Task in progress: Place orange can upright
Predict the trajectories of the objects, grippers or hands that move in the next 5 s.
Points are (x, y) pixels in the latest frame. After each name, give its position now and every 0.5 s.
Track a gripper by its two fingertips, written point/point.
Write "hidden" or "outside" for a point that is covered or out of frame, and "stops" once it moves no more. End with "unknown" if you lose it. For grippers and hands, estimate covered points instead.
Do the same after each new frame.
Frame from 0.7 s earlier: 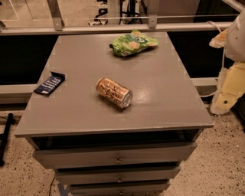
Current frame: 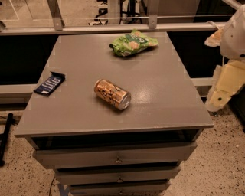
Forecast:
orange can: (113, 95) (114, 94) (115, 93) (113, 94) (114, 93) (113, 94) (116, 90) (119, 82) (122, 65) (117, 61) (119, 61)
robot gripper: (210, 108)/(206, 43) (165, 103)/(169, 45) (120, 98)/(132, 48) (95, 101)/(115, 55) (80, 107)/(108, 62) (85, 111)/(113, 75) (97, 101)/(115, 77) (105, 85)/(117, 70) (106, 66)/(118, 53) (102, 57)/(112, 45) (107, 56)/(115, 45)

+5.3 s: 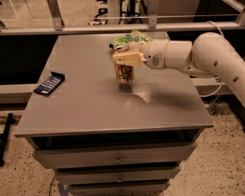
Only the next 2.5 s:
orange can: (123, 64) (125, 66) (125, 68) (122, 73) (119, 79) (119, 80)
robot gripper: (114, 58)/(121, 47) (117, 62)/(125, 46) (117, 65)/(126, 46) (114, 71)/(122, 53) (111, 78)/(118, 60) (110, 78)/(118, 61)

